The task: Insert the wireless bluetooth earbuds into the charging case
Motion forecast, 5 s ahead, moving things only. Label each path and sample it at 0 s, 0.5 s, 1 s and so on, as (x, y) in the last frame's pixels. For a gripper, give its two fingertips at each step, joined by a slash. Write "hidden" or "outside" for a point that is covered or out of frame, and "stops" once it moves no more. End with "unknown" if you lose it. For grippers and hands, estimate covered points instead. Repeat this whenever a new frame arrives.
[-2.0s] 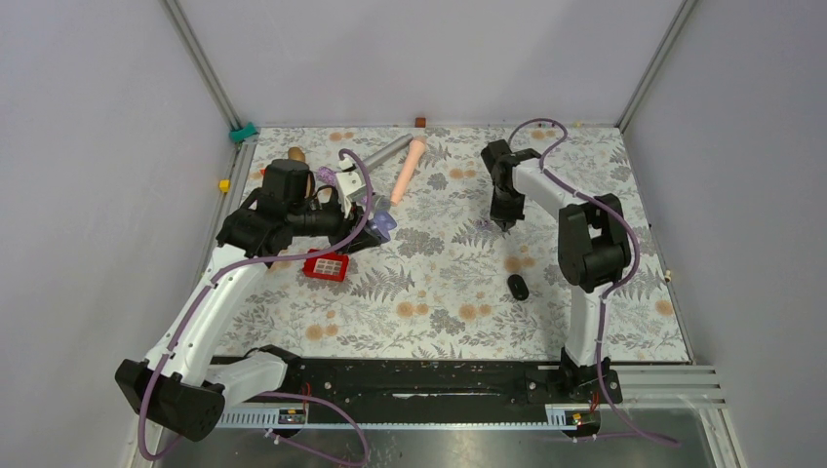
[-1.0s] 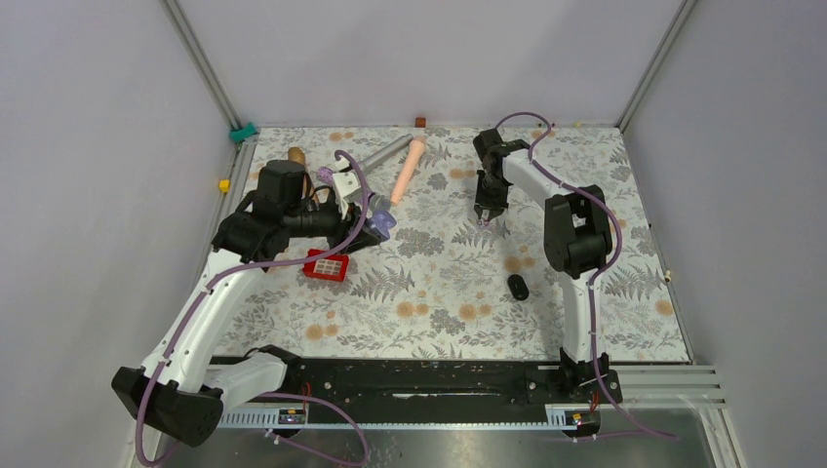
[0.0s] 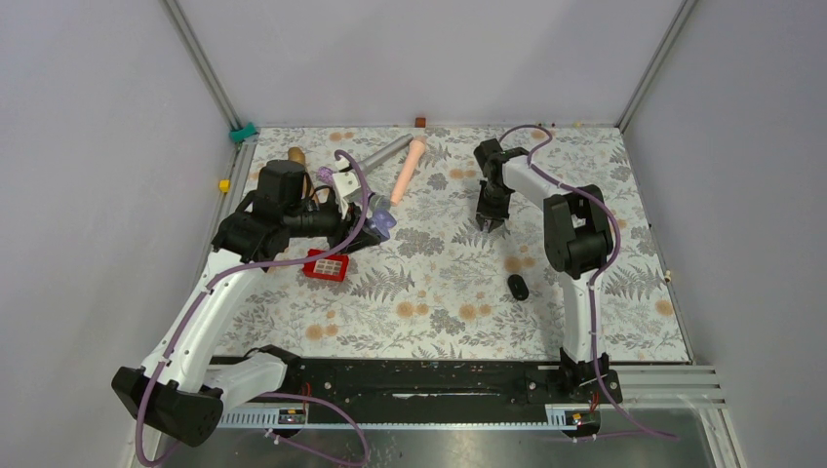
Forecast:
purple earbud: (486, 226) (486, 225) (486, 216) hidden hidden (445, 237) stops
robot's right gripper: (484, 229)/(490, 230) (485, 225)/(490, 226) (486, 220)/(487, 221) (463, 211)/(464, 211) (454, 237)/(454, 236) (450, 239)/(458, 222) (473, 230)/(476, 230) (450, 252)/(450, 252) (454, 245)/(454, 245) (450, 237)/(450, 237) (481, 175)/(519, 172)

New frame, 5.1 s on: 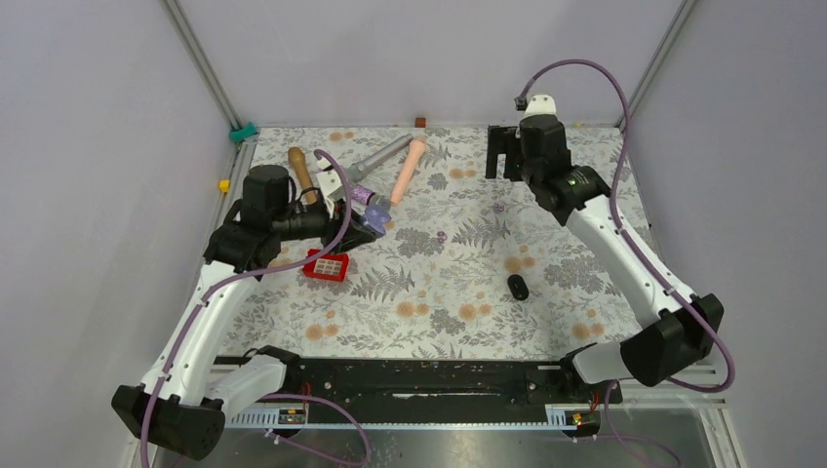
robot's right gripper: (490, 160)/(529, 158) (467, 211)/(496, 211) (453, 236)/(465, 240) (449, 235)/(457, 239) (445, 236)/(452, 239) (444, 235)/(450, 238) (440, 236)/(443, 238) (438, 237)/(438, 237) (433, 222)/(433, 222) (439, 221)/(440, 221) (435, 232)/(441, 232)

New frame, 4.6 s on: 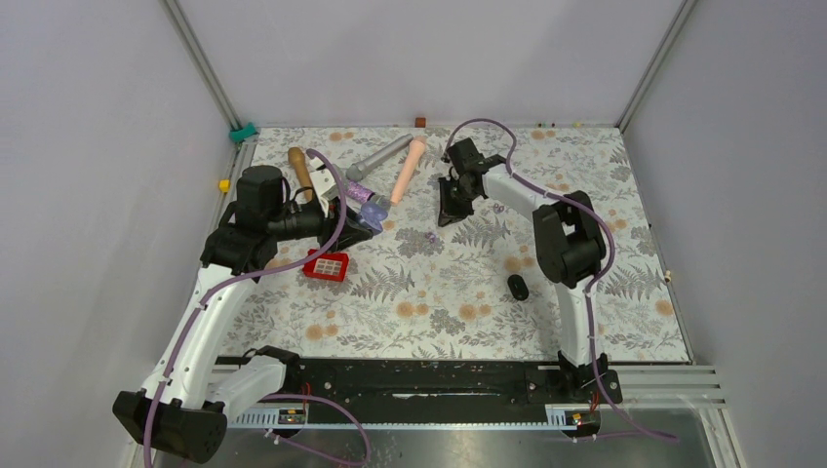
purple earbud: (430, 235) (430, 236) (429, 237) (425, 238) (420, 242) (419, 249) stops
robot's right gripper: (440, 224)/(441, 224) (434, 232)/(439, 232) (433, 234)/(438, 234) (426, 235)/(430, 236) (420, 241)/(422, 241) (423, 253)/(426, 253) (417, 245)/(420, 246) (421, 240)/(424, 239) (424, 247)/(427, 246) (422, 247)/(427, 247) (417, 251)/(423, 251)

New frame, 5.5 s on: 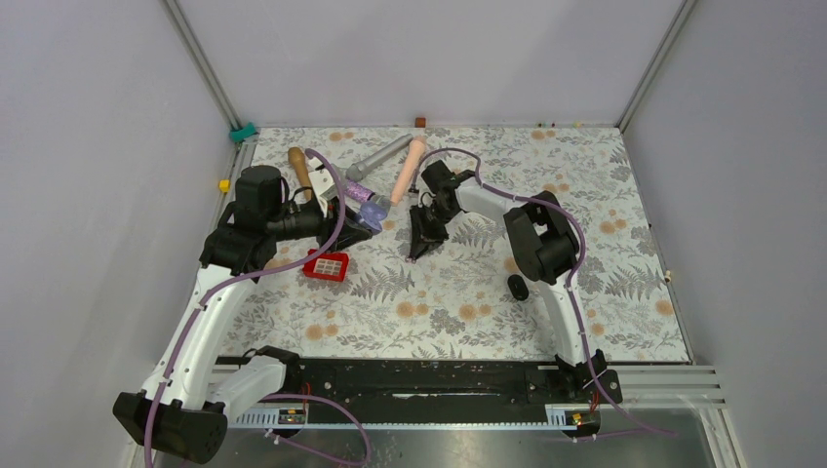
lavender charging case: (372, 219) (372, 219) (372, 218) (376, 211) (399, 205) (423, 210) (439, 215) stops
purple earbud: (410, 260) (406, 268) (409, 270) (425, 219) (454, 183) (452, 186) (446, 195) (438, 204) (434, 208) stops
robot's left gripper: (368, 223)/(372, 232) (368, 223)/(372, 232) (368, 223)/(372, 232) (371, 218)/(376, 226) (393, 212)/(397, 219) (428, 220)/(431, 227) (436, 223)/(437, 229) stops
robot's right gripper: (412, 256)/(416, 257) (409, 265)/(411, 265) (410, 267)/(410, 267) (425, 214)/(425, 214) (463, 180)/(463, 180) (468, 181)/(468, 181) (451, 193)/(451, 193) (443, 202)/(443, 202) (440, 205)/(440, 205) stops

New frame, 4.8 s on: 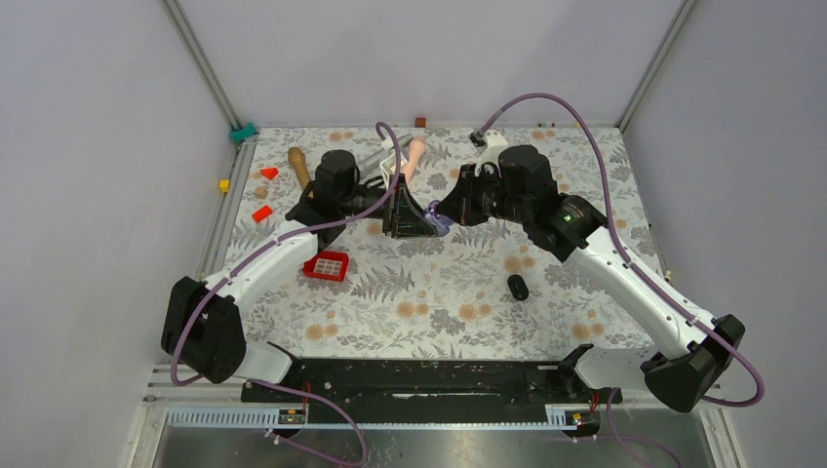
lavender charging case: (438, 219) (436, 220) (432, 217) (429, 215) (414, 222) (397, 232) (382, 240) stops
purple earbud: (432, 209) (429, 212) (426, 213) (422, 214) (408, 223) (392, 233) (377, 242) stops
purple earbud: hidden hidden hidden hidden hidden hidden (499, 208) (498, 210) (490, 224) (460, 242) (446, 252)
robot's left gripper: (437, 226)/(438, 232) (435, 226)/(436, 232) (433, 224)/(434, 229) (429, 222)/(430, 228) (415, 227)/(416, 235) (383, 225)/(385, 235) (379, 246)/(380, 256) stops
robot's right gripper: (437, 207)/(437, 207) (435, 210)/(435, 210) (434, 211)/(434, 211) (432, 218)/(439, 215) (457, 185)/(472, 179) (491, 170)/(502, 171) (494, 199)/(503, 199) (498, 203)/(504, 203) (492, 219)/(496, 220) (453, 243)/(456, 242) (446, 249)/(451, 245)

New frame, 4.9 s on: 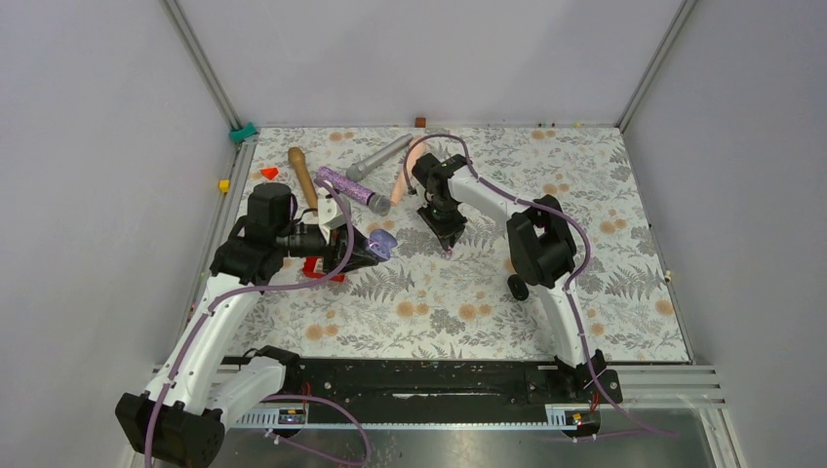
purple earbud: (447, 252) (441, 247) (437, 244) (435, 247) (430, 253) (426, 254) (426, 254) (425, 256) stops
robot's right gripper: (446, 249)/(451, 246) (445, 236)/(450, 233) (438, 215)/(442, 212) (437, 238)/(441, 236) (440, 259)/(443, 257) (426, 267)/(429, 265) (424, 236)/(427, 234) (432, 251)/(435, 250) (431, 266)/(433, 265) (427, 254)/(430, 253) (427, 259)/(433, 259)

